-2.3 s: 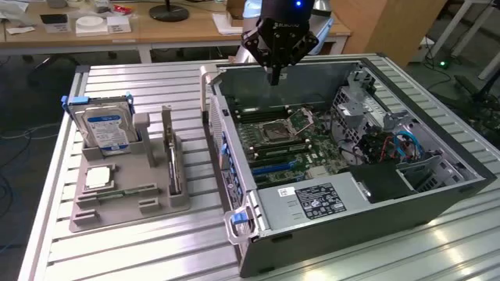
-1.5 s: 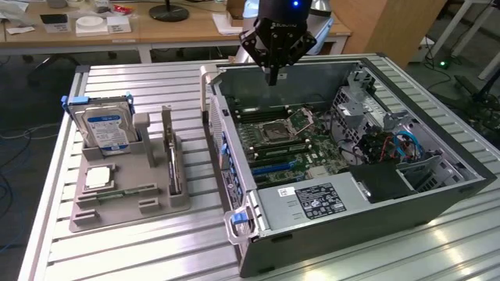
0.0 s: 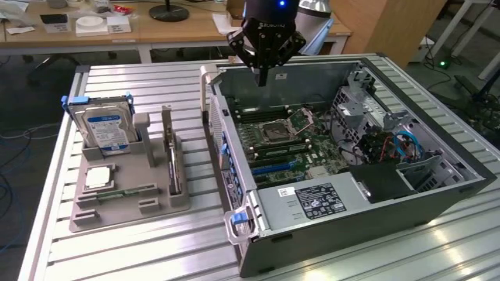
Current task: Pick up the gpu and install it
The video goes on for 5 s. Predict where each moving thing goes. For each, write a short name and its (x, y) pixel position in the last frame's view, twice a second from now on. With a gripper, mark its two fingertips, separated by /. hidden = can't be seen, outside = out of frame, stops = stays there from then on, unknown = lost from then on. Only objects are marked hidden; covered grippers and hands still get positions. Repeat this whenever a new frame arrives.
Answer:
gripper: (260, 83)/(260, 83) (257, 84)/(256, 84) (254, 84)/(253, 84) (251, 84)/(251, 84) (247, 85)/(247, 85) (245, 85)/(244, 85) (242, 85)/(242, 85) (239, 85)/(239, 85) (237, 86)/(236, 86) (234, 86)/(234, 86) (231, 86)/(230, 86)

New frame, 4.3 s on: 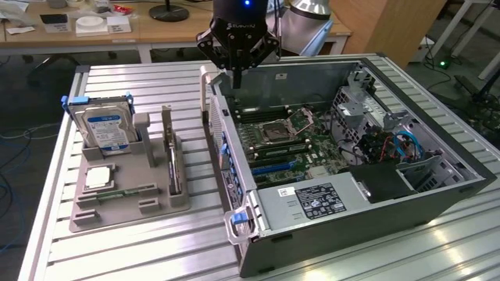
gripper: (235, 86)/(235, 86) (232, 86)/(232, 86) (229, 86)/(229, 86) (225, 86)/(225, 86) (222, 87)/(222, 87) (220, 87)/(220, 87) (217, 87)/(217, 87) (214, 88)/(214, 88) (211, 88)/(210, 88) (208, 88)/(208, 88) (205, 88)/(204, 88)

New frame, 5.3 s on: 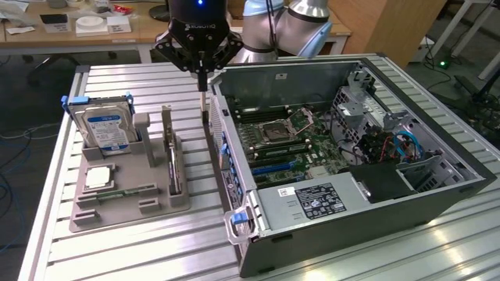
gripper: (203, 89)/(203, 89) (200, 89)/(200, 89) (197, 89)/(197, 89) (194, 89)/(194, 89) (192, 90)/(191, 90) (189, 90)/(189, 90) (186, 90)/(186, 90) (183, 90)/(183, 90) (181, 91)/(180, 91) (178, 91)/(178, 91) (175, 91)/(175, 91)

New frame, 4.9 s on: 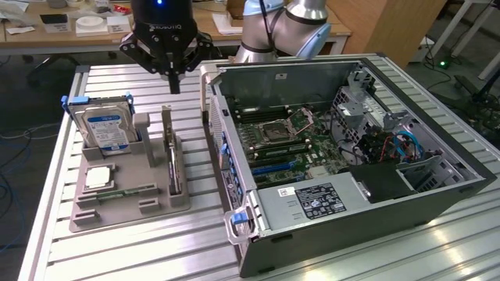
gripper: (175, 91)/(175, 91) (173, 91)/(172, 91) (170, 92)/(169, 92) (167, 92)/(166, 92) (164, 92)/(163, 92) (161, 92)/(161, 92) stops

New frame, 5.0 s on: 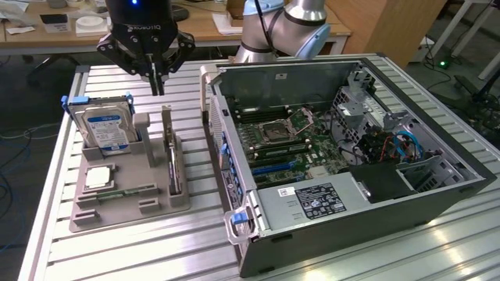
gripper: (159, 93)/(158, 93) (165, 92)/(152, 93) (171, 91)/(146, 93) (174, 90)/(142, 92) (174, 92)/(142, 94) (173, 93)/(142, 96) (173, 95)/(142, 98) (173, 97)/(142, 101) stops

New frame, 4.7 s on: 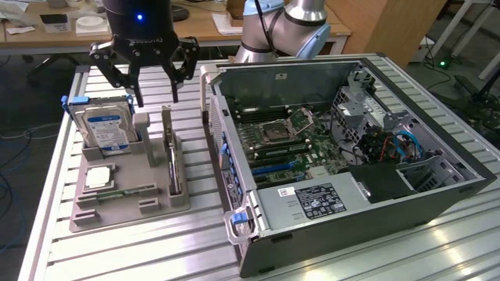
gripper: (174, 100)/(142, 104) (174, 101)/(142, 105) (174, 102)/(143, 106) (174, 103)/(143, 107) (174, 105)/(143, 108) (174, 106)/(143, 110) (174, 107)/(144, 111) (175, 108)/(144, 112) stops

